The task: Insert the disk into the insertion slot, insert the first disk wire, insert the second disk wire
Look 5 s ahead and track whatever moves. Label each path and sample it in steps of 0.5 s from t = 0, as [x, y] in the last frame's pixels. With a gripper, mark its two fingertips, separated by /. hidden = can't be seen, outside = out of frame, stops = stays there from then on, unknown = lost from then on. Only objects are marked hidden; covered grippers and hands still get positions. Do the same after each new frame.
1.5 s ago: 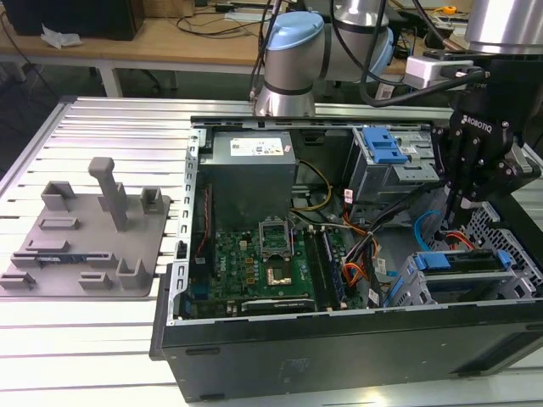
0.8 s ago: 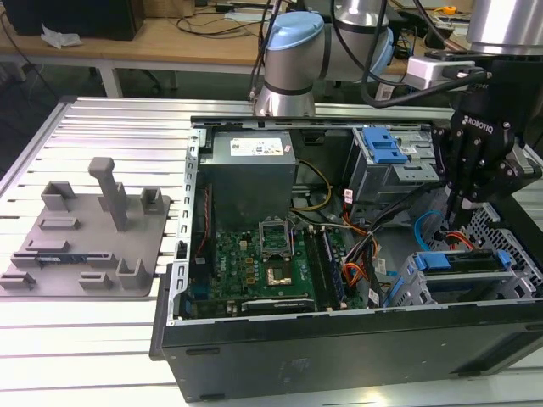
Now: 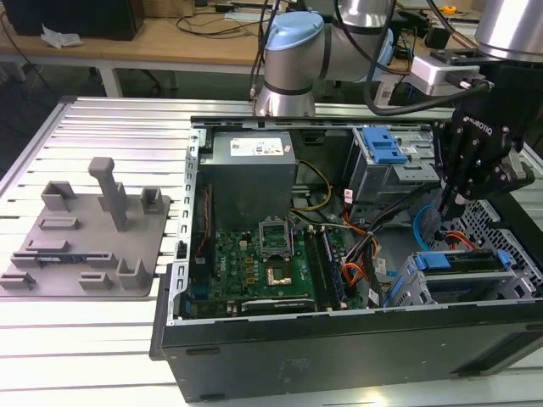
blue SATA cable: [421, 220] [421, 220] [421, 221] [422, 221] [422, 221] [424, 221] [426, 221] [428, 224] [431, 226] stops
gripper: [447, 212]/[450, 215] [448, 215]/[451, 218] [447, 216]/[450, 219] [448, 216]/[451, 219] [453, 216]/[455, 219] [457, 216]/[459, 219] [457, 218]/[460, 222] [461, 227]/[463, 231] [469, 233]/[472, 237] stops

